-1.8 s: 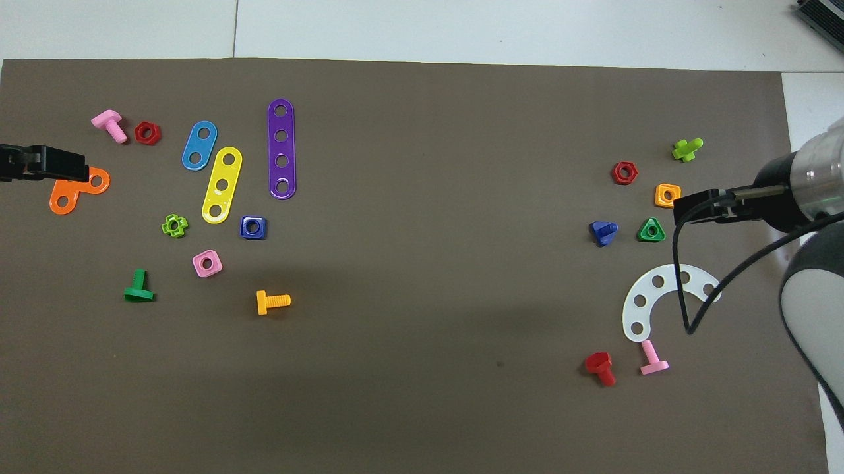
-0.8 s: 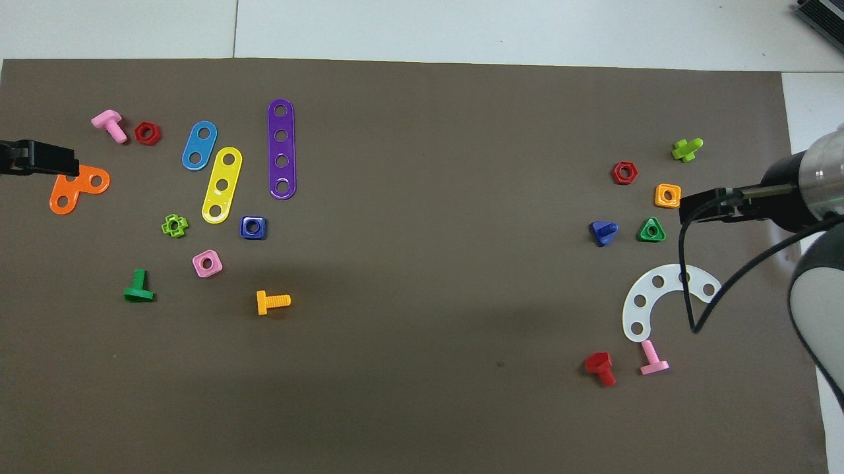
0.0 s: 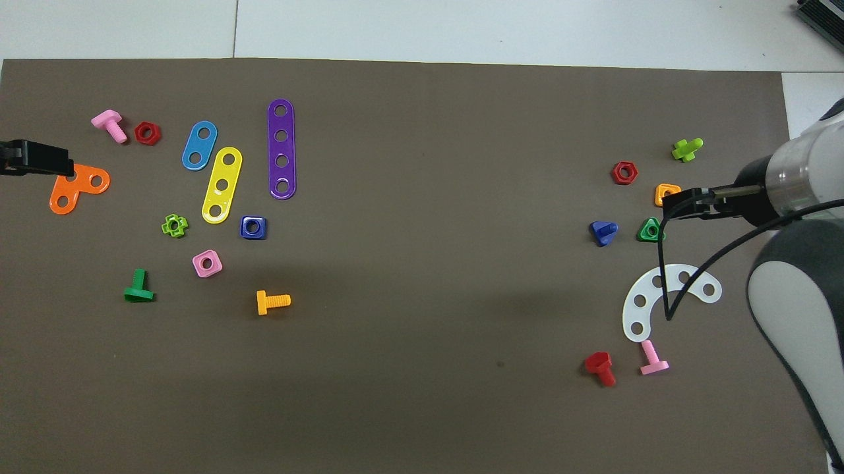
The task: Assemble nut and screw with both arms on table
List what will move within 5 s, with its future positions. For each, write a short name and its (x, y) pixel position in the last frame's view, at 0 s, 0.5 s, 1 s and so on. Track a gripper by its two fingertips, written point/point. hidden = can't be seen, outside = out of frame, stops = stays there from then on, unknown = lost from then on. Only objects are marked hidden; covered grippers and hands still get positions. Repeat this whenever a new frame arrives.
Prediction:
blue triangular-head screw: (603, 233) (603, 233) (603, 233) (603, 234) (603, 235) (584, 233) (511, 247) hidden hidden (437, 257) (437, 257)
robot's left gripper: (58, 168)/outside (58, 168)/outside (60, 169)/outside (64, 170)/outside (107, 176)/(39, 176) (173, 184)/(113, 184) (223, 202)/(172, 201) (257, 217)/(212, 216) (269, 221)/(230, 219) (265, 221)/(236, 219) (262, 221)/(240, 219)
robot's right gripper: (712, 204)/(652, 207) (672, 202)/(623, 205) (643, 211)/(604, 212) (630, 221)/(596, 223) (616, 227)/(602, 227) (594, 222)/(584, 223) (511, 239)/(502, 238) (457, 252)/(447, 250) (441, 253)/(432, 251) (473, 241)/(432, 230) (556, 204)/(501, 187)

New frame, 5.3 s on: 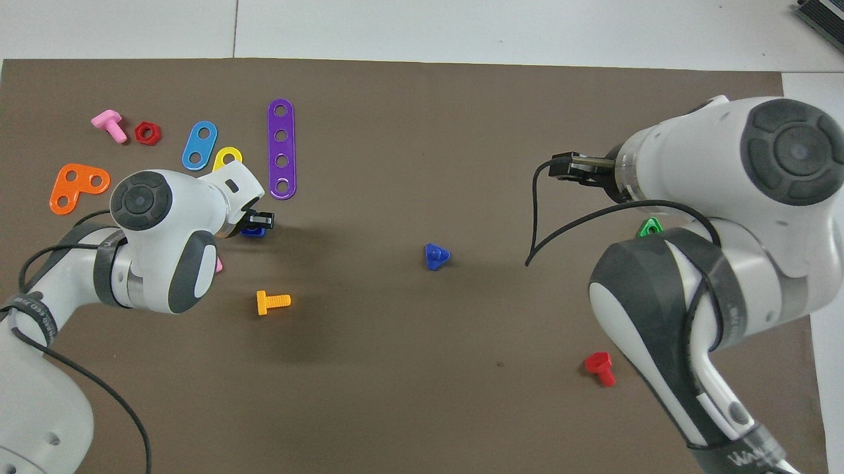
blue square nut: (253, 226) (291, 209) (408, 224) (435, 252) hidden hidden hidden hidden (431, 266) stops
robot's left gripper: (262, 218)/(240, 217) (318, 197)/(295, 196) (421, 217)/(397, 217) (445, 245)/(422, 243) (451, 253)/(428, 251) (449, 250)/(426, 248) (445, 249)/(422, 248) (443, 258)/(421, 256) (453, 245)/(406, 243) (295, 162)/(240, 173) (125, 192)/(62, 203)
robot's right gripper: (624, 185)/(564, 173) (709, 191)/(644, 186) (747, 196)/(678, 196) stops

